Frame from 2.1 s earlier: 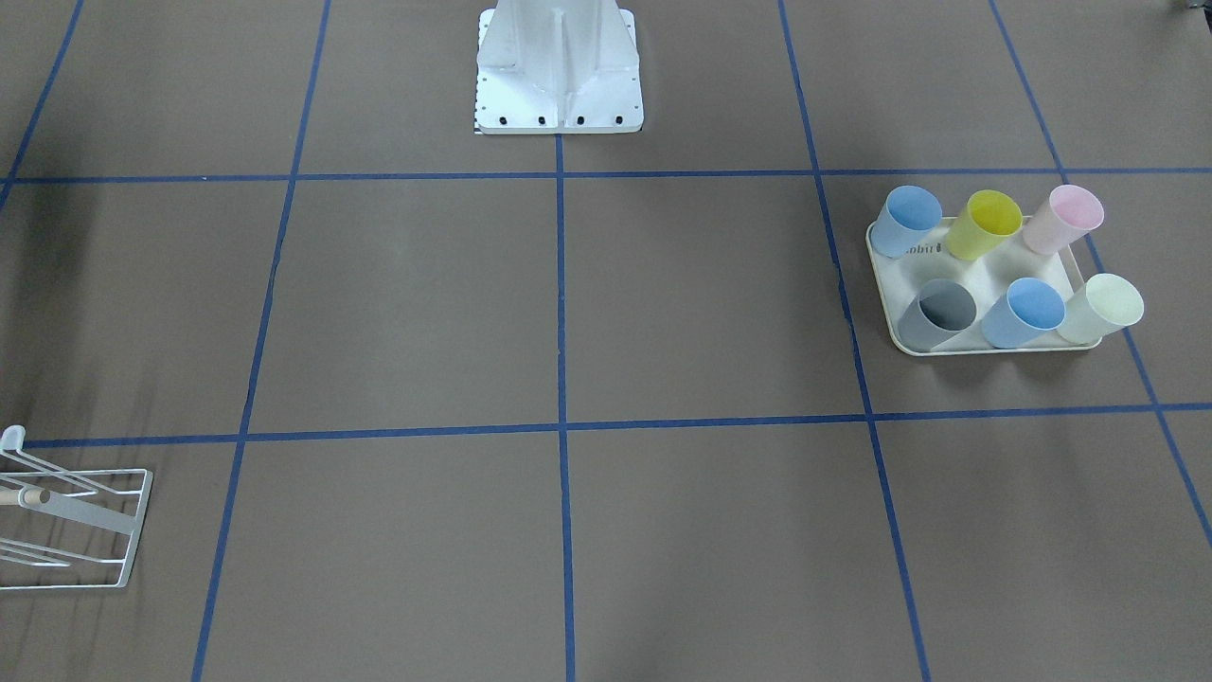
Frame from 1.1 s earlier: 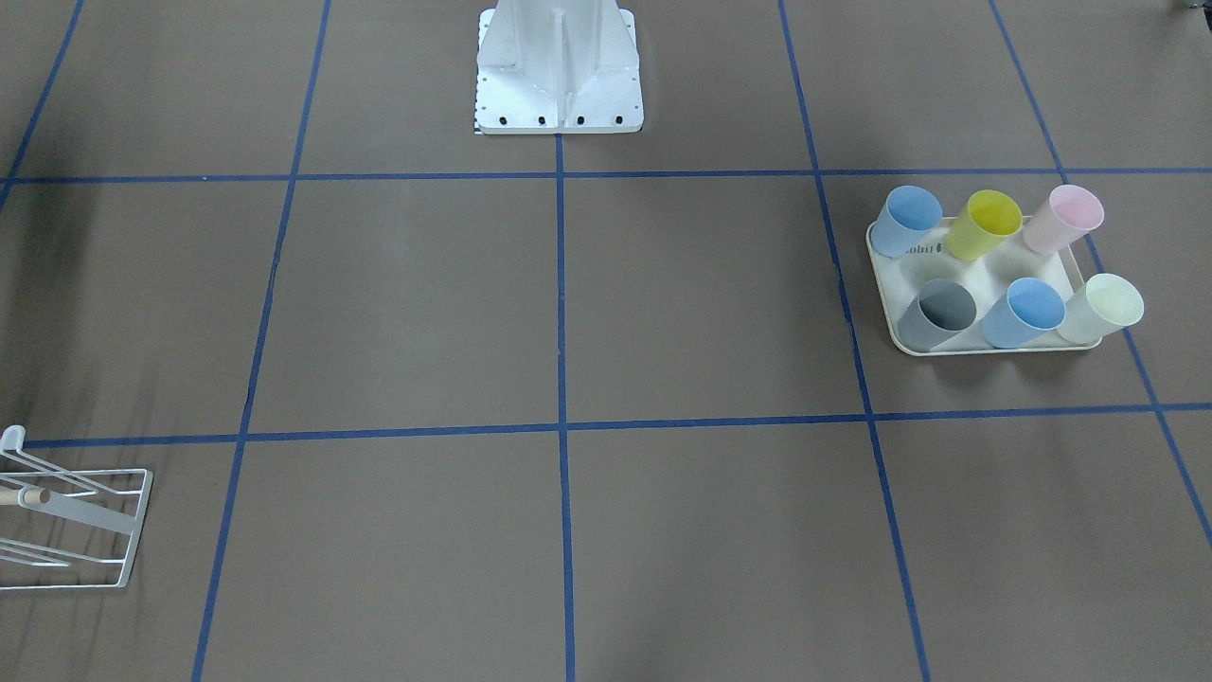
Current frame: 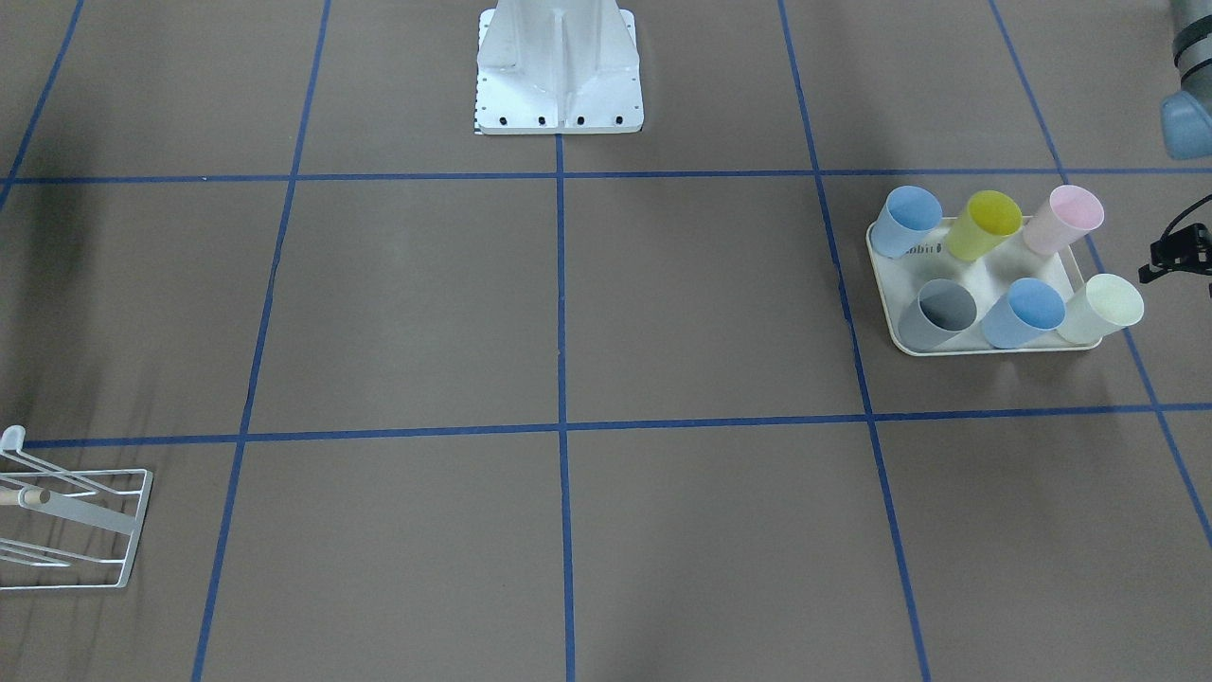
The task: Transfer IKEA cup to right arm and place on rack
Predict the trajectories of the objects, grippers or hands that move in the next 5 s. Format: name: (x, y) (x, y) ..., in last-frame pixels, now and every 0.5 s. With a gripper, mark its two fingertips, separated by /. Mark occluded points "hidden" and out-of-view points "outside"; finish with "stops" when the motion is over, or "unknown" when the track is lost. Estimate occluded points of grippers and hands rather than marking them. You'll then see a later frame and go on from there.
white plastic cup: (1102, 309) (1102, 309) (1104, 309) (1106, 310) (1109, 308) (1119, 286) (1057, 275) (899, 282) (741, 288) (642, 291) (599, 289)
robot's left gripper: (1207, 293)/(1143, 278) (1185, 305)/(1127, 291) (1171, 312)/(1119, 299) (1139, 314)/(1128, 311) (1147, 312)/(1145, 312) outside (1072, 263)/(1070, 263) (859, 257)/(857, 257) (746, 264)/(744, 264) (664, 273)/(662, 274) (622, 274)/(620, 274)
robot's right gripper: outside outside outside outside outside outside (94, 306)/(20, 317) (229, 311)/(164, 322) (361, 317)/(313, 302) (420, 337)/(395, 299) (429, 354)/(436, 303)

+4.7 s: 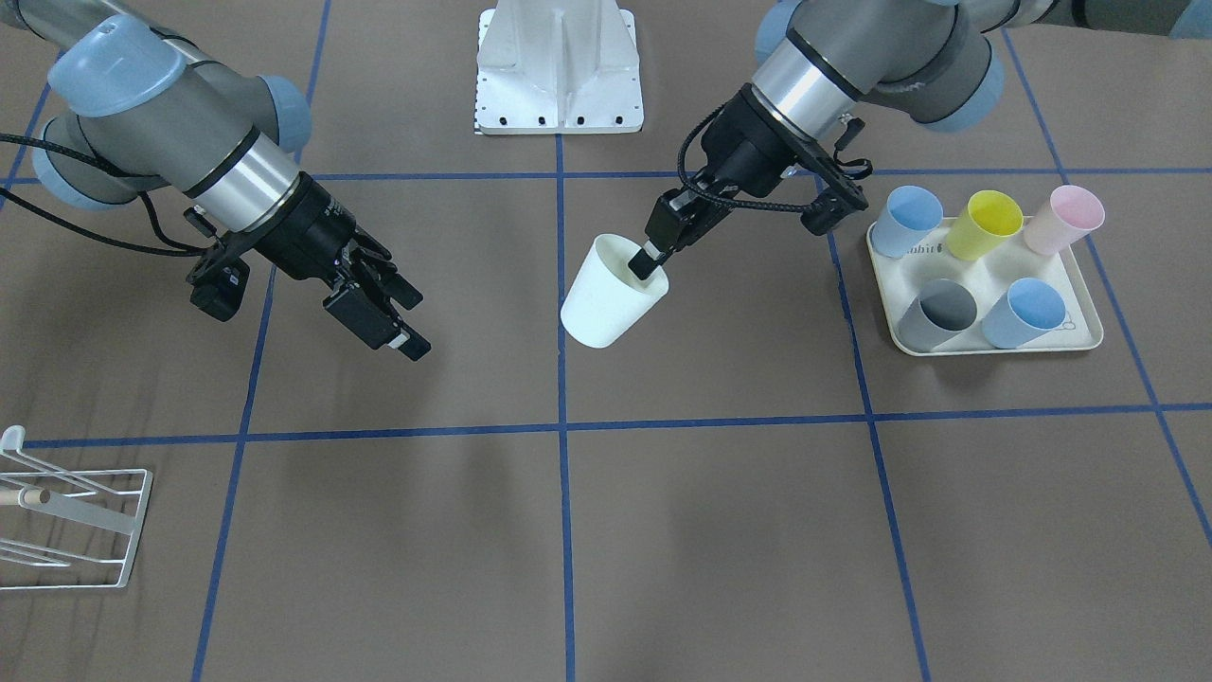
white plastic cup: (612, 292) (588, 286) (565, 281) (543, 272) (529, 260) (524, 253) (521, 246) (520, 241) (446, 267) (257, 313) (79, 356)
robot's left gripper: (639, 272)/(638, 272) (611, 275)/(610, 275) (592, 270)/(591, 270) (568, 253)/(567, 253) (557, 245)/(555, 245) (549, 239)/(548, 239) (548, 235)/(545, 235) (563, 229)/(534, 232) (587, 223)/(542, 225) (598, 228)/(554, 230) (618, 237)/(577, 240)
robot's right gripper: (423, 351)/(416, 305) (445, 347)/(457, 296) (470, 339)/(484, 287) (479, 335)/(493, 284) (492, 325)/(504, 275) (501, 319)/(510, 272) (510, 311)/(516, 276) (511, 307)/(517, 274) (439, 332)/(446, 303) (232, 380)/(231, 365) (39, 415)/(8, 412)

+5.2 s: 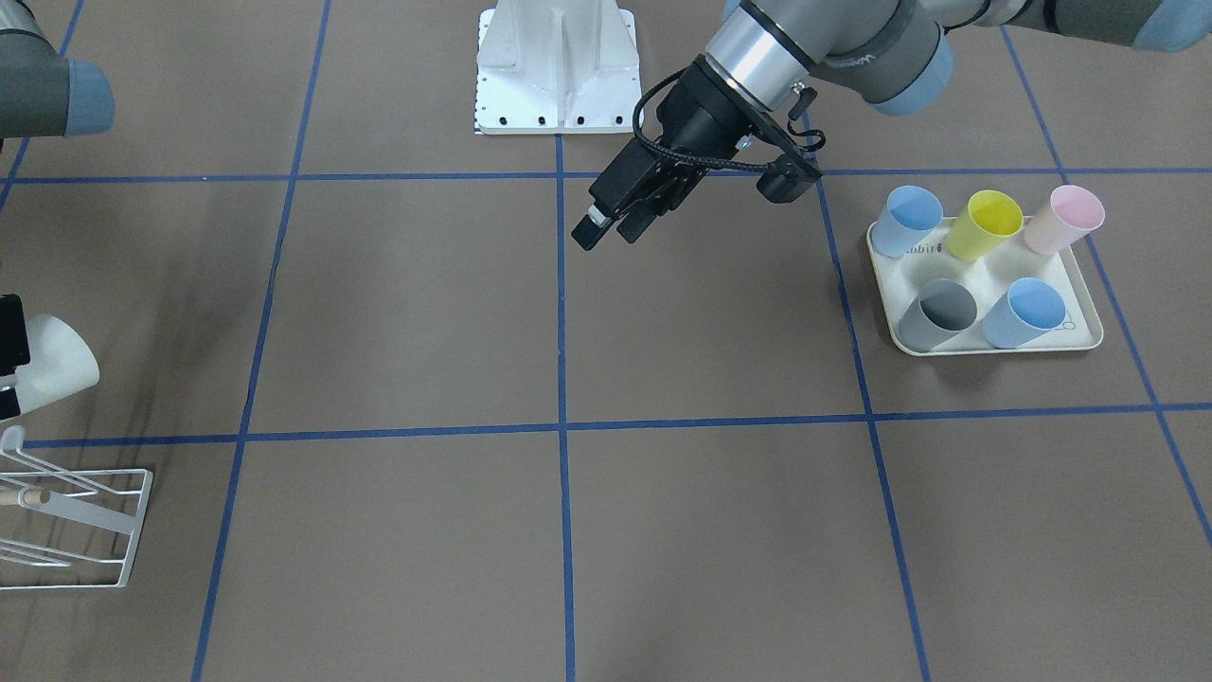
white plastic cup: (44, 366) (22, 369) (7, 376) (5, 390) (3, 404) (4, 418) (11, 430) (19, 441) (26, 451) (33, 451) (40, 451)
robot's left gripper: (623, 238)/(582, 242) (634, 241)/(595, 246) (637, 242)/(598, 248) (637, 243)/(599, 249) (637, 242)/(598, 248) (636, 239)/(597, 243) (635, 238)/(596, 243) (635, 238)/(596, 243) (635, 238)/(596, 243) (657, 250)/(618, 253) (809, 299)/(757, 295)
robot's right gripper: (4, 420)/outside outside outside outside outside outside outside outside outside outside (70, 428)/outside

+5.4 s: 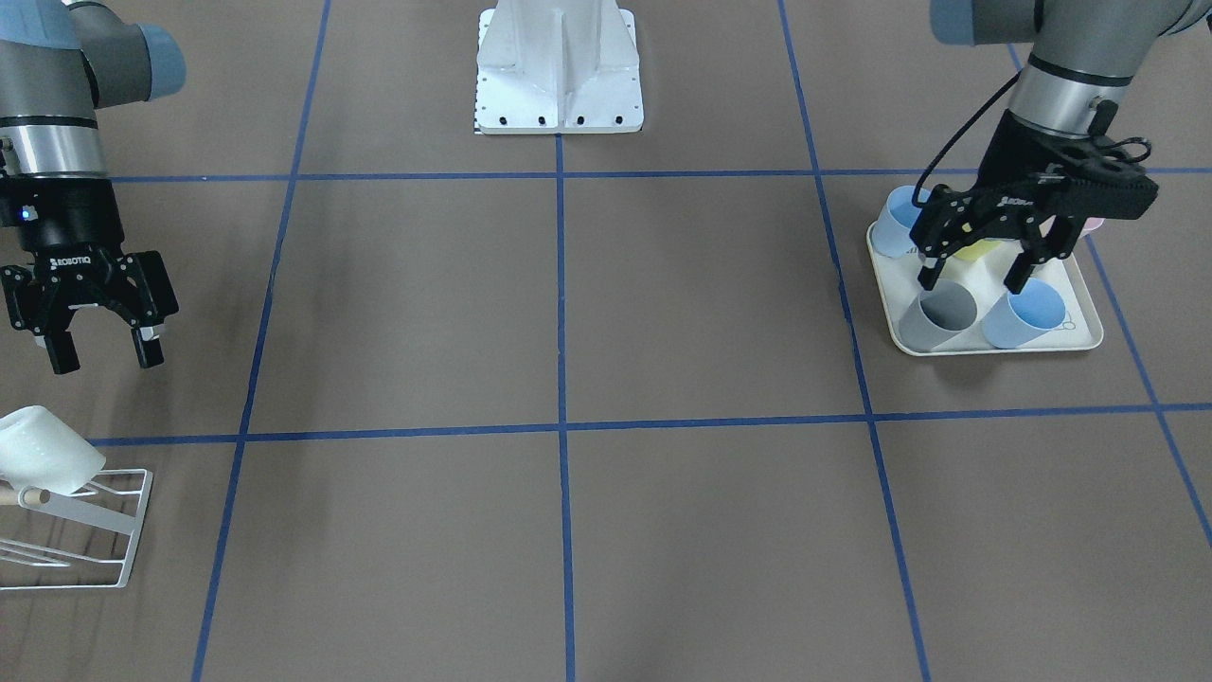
pink plastic cup: (1062, 220) (1062, 220) (1062, 220) (1062, 220) (1061, 217) (1059, 214) (1069, 208) (1089, 199) (979, 210) (865, 214) (719, 141)
robot's left gripper: (1001, 293)/(922, 289) (1116, 210)/(1042, 199) (1137, 181)/(1071, 174) (1140, 205)/(1078, 200) (1124, 216)/(1076, 213) (1084, 212)/(1083, 212) (1113, 203)/(1112, 203) (1124, 185)/(1123, 185) (1070, 202)/(1069, 202) (885, 195)/(884, 195) (712, 141)/(711, 140)
robot's right gripper: (147, 370)/(67, 375) (214, 331)/(143, 345) (235, 323)/(171, 336) (247, 321)/(186, 333) (255, 320)/(194, 332) (271, 319)/(213, 330) (282, 319)/(225, 330) (318, 309)/(270, 320) (393, 261)/(356, 276) (426, 183)/(398, 209) (433, 102)/(424, 138)

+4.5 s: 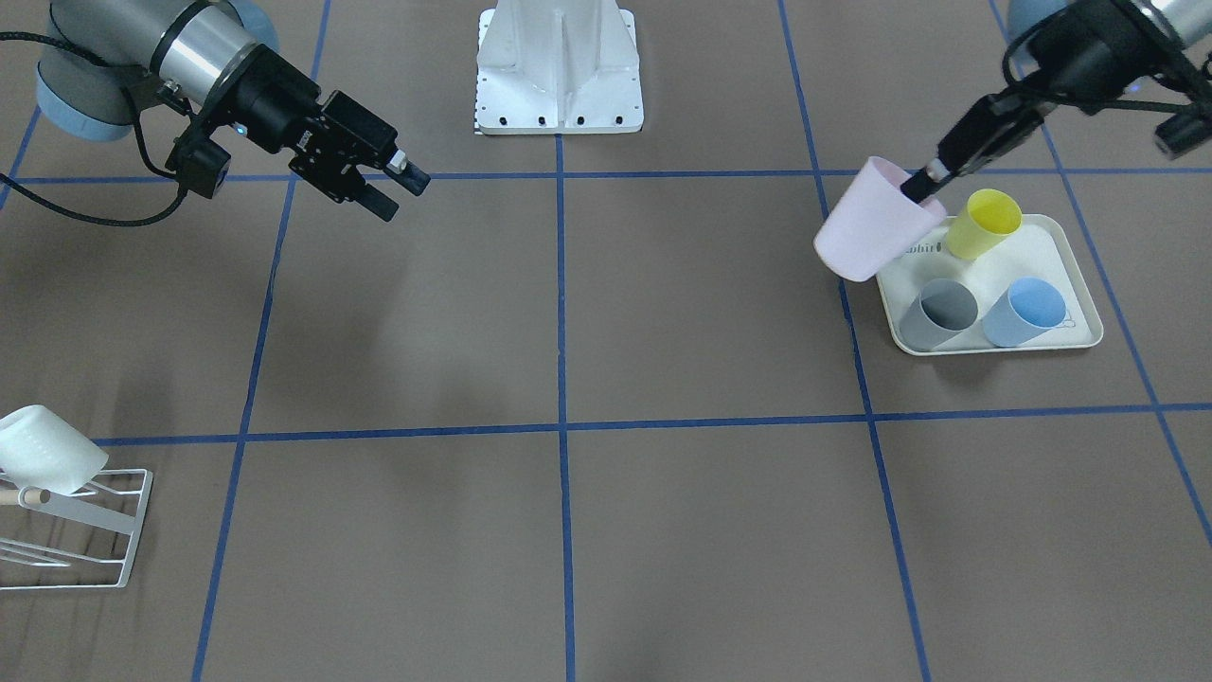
pink plastic cup: (877, 220) (731, 147) (620, 84) (580, 39) (558, 26) (540, 18) (535, 14) (530, 11) (525, 8) (510, 21) (405, 142)
robot's left gripper: (906, 197)/(905, 197) (719, 146)/(718, 145) (645, 70)/(645, 69) (613, 26)/(613, 25) (588, 12)/(588, 12) (573, 4)/(573, 4) outside outside outside (589, 15)/outside (628, 80)/(626, 50)
robot's right gripper: (425, 189)/(396, 214) (432, 109)/(422, 144) (452, 39)/(460, 76) (470, 9)/(489, 44) outside/(503, 33) outside/(505, 33) (485, 1)/(505, 35) (494, 7)/(510, 33) (494, 8)/(509, 33) (477, 18)/(496, 44) (400, 153)/(411, 184)

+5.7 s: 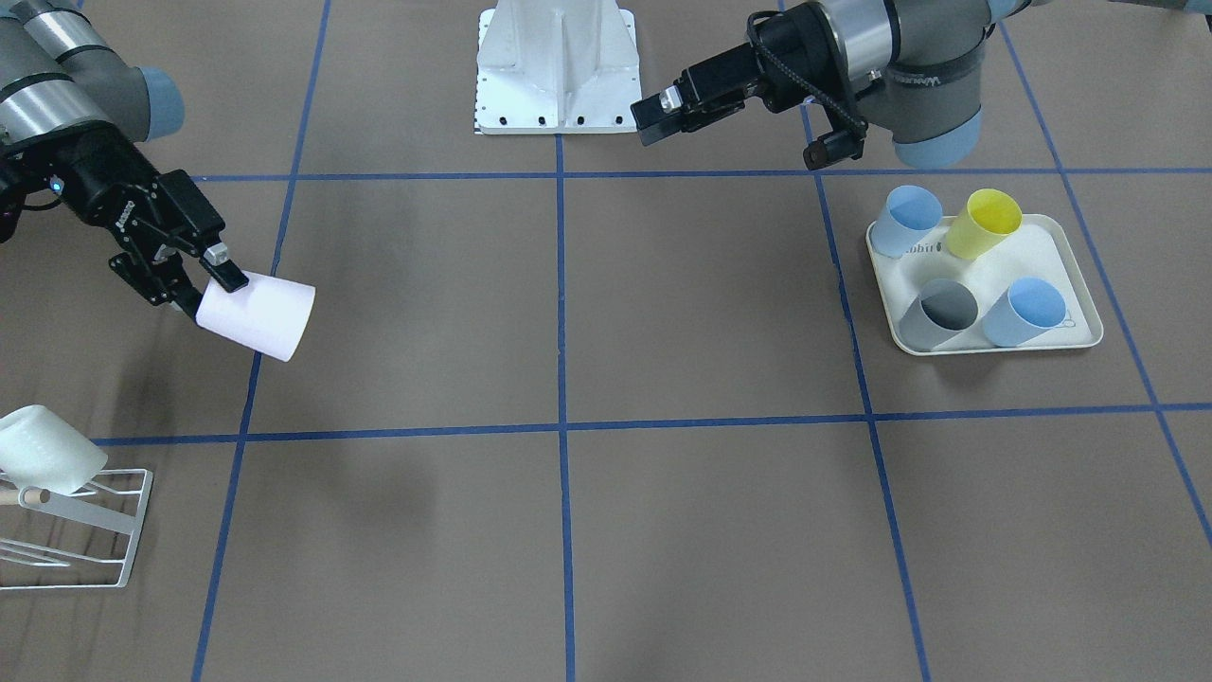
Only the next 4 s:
robot's left gripper: (639, 136)/(634, 118) (640, 160)/(635, 148) (639, 173)/(635, 163) (639, 180)/(635, 171) (637, 180)/(633, 171) (637, 179)/(633, 171) (637, 178)/(633, 170) (637, 179)/(633, 170) (649, 188)/(643, 174)
robot's right gripper: (239, 291)/(215, 323) (86, 366)/(35, 385) outside outside outside outside outside outside outside

